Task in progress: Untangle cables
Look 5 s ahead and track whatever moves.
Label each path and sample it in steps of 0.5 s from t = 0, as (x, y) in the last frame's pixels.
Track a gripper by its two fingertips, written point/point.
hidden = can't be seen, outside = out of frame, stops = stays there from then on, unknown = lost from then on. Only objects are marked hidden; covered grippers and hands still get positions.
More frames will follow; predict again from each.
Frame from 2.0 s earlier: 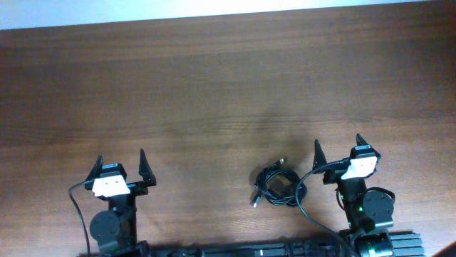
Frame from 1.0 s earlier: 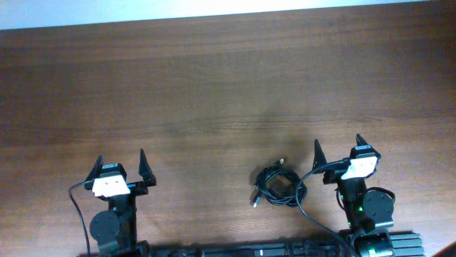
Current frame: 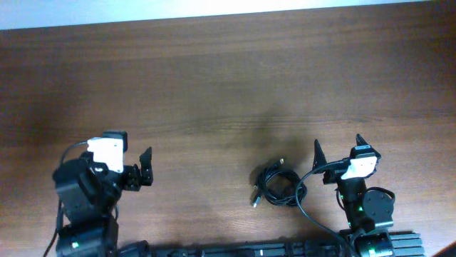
tangled black cable bundle: (279, 186) (279, 186) (279, 186) (279, 186) (279, 186) (279, 186) (272, 184) (271, 152) (271, 118) (261, 113) (270, 134)
robot's left gripper: (109, 147)/(149, 149) (140, 135)/(176, 146) (157, 137)/(189, 151) (172, 136)/(202, 153) (239, 144)/(257, 174) (265, 152)/(274, 185) (270, 163)/(274, 178) (265, 118)/(265, 120) (257, 95)/(259, 97) (242, 83)/(244, 85) (267, 115)/(268, 117)
robot's right gripper: (318, 141)/(355, 136) (318, 141)/(355, 136) (318, 141)/(355, 136) (318, 141)/(355, 136) (318, 141)/(355, 136) (318, 141)/(355, 136) (318, 141)/(355, 136) (318, 141)/(355, 136) (318, 144)/(355, 137) (292, 141)/(322, 117) (285, 155)/(294, 133)

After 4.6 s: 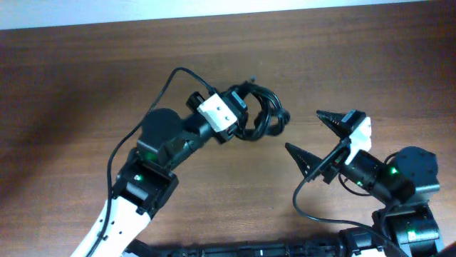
tangled black cable bundle: (258, 111) (274, 139) (304, 85) (294, 91) (280, 103) (269, 99) (258, 94) (258, 96) (269, 96) (269, 85) (260, 71)
robot's left gripper: (245, 87)/(247, 89) (271, 117)/(271, 119) (218, 71)/(249, 100) (257, 89)/(271, 121) (280, 99)/(283, 113) (263, 89)/(265, 92) (235, 69)/(237, 72) (244, 84)/(246, 88) (269, 99)/(270, 103) (260, 74)/(262, 76) (240, 59)/(241, 60)
robot's right gripper: (288, 144)/(315, 114) (287, 151)/(292, 140) (315, 106)/(315, 106) (316, 116)/(316, 115) (301, 115)/(302, 115) (294, 107)/(294, 107) (287, 118)/(308, 95) (299, 114)/(336, 82) (302, 111)/(311, 100) (304, 109)/(305, 109) (296, 122)/(313, 100)

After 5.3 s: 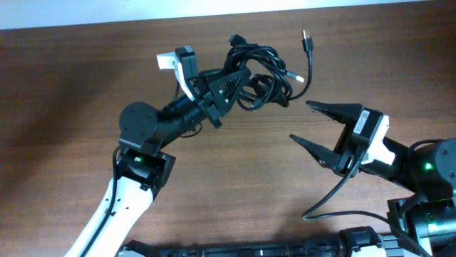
tangled black cable bundle: (263, 74) (278, 90) (274, 86) (268, 100) (263, 119) (270, 138) (287, 131) (305, 100) (308, 90) (311, 82) (313, 80)
robot's left gripper: (247, 68)/(249, 69) (268, 86)/(269, 88) (251, 67)/(252, 70) (213, 38)/(215, 39) (239, 83)/(240, 86) (264, 137)/(264, 141) (277, 114)/(274, 177) (270, 88)/(282, 131) (268, 101)/(268, 101) (245, 87)/(245, 87) (228, 79)/(251, 94)
robot's right gripper: (292, 132)/(306, 103) (299, 113)/(299, 112) (295, 119)/(295, 119) (291, 130)/(296, 119) (284, 141)/(307, 95) (283, 145)/(305, 97) (299, 109)/(299, 108) (321, 79)/(321, 79) (317, 83)/(318, 83) (339, 66)/(339, 65) (342, 63)/(342, 63)

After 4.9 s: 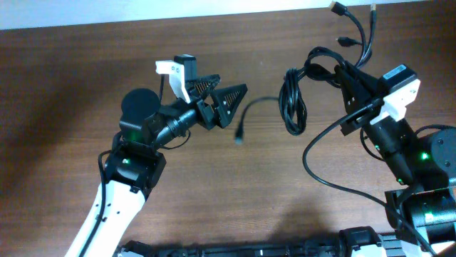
tangled black cable bundle: (312, 83) (313, 77) (312, 75) (312, 76) (309, 75) (289, 66) (301, 80) (308, 90) (304, 86) (301, 83) (298, 81)
robot's left gripper: (220, 77)/(246, 87) (258, 103)/(267, 114) (280, 104)/(285, 108) (286, 100)/(291, 103) (288, 98)/(288, 98) (275, 85)/(276, 86) (287, 106)/(287, 107) (293, 117)/(293, 118) (267, 87)/(268, 88) (258, 74)/(258, 74) (277, 92)/(277, 93)
robot's right gripper: (341, 65)/(341, 64) (340, 56)/(341, 55) (339, 57)/(339, 57) (337, 60)/(338, 59) (334, 62)/(335, 61) (305, 97)/(345, 69) (295, 128)/(309, 98) (293, 114)/(295, 108) (292, 113)/(292, 112) (290, 143)/(293, 112) (290, 151)/(291, 116)

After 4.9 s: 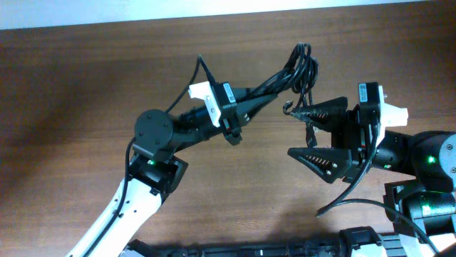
tangled black cable bundle: (298, 80) (299, 84) (300, 89) (293, 83) (285, 75) (293, 79) (293, 80) (304, 88) (300, 91) (298, 97) (289, 84)
robot's left gripper: (275, 91)/(276, 92) (281, 104)/(281, 104) (288, 115)/(288, 116) (285, 112)/(285, 113) (263, 86)/(264, 87) (270, 93)/(271, 94) (287, 108)/(287, 109) (291, 116)/(291, 117) (269, 90)/(269, 91) (268, 97)/(269, 97) (249, 68)/(250, 69)
robot's right gripper: (290, 149)/(292, 114) (288, 130)/(290, 101) (294, 119)/(296, 100) (295, 107)/(295, 106) (297, 125)/(297, 120) (291, 130)/(290, 99) (292, 134)/(290, 97) (293, 107)/(293, 107) (292, 108)/(292, 108) (295, 110)/(295, 110) (297, 117)/(297, 117)

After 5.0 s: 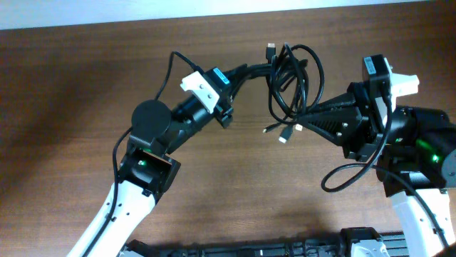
tangled black cable bundle: (289, 84) (241, 41) (270, 74) (269, 71) (270, 74) (283, 93) (295, 108) (303, 122) (295, 130) (291, 122) (293, 120)
robot's left gripper: (249, 68)/(250, 69) (225, 45)/(226, 46) (256, 73)/(256, 74) (251, 68)/(251, 69) (254, 73)/(255, 74) (273, 103)/(274, 104) (204, 59)/(237, 89) (239, 93)/(249, 140) (242, 106)/(242, 106) (167, 78)/(207, 99) (205, 74)/(242, 115)
robot's right gripper: (297, 117)/(297, 117) (299, 148)/(294, 125) (317, 100)/(313, 71) (387, 40)/(383, 53) (309, 109)/(337, 65) (312, 113)/(313, 111) (333, 96)/(334, 96) (329, 110)/(329, 109) (312, 121)/(312, 120) (311, 108)/(311, 108) (312, 104)/(312, 103)

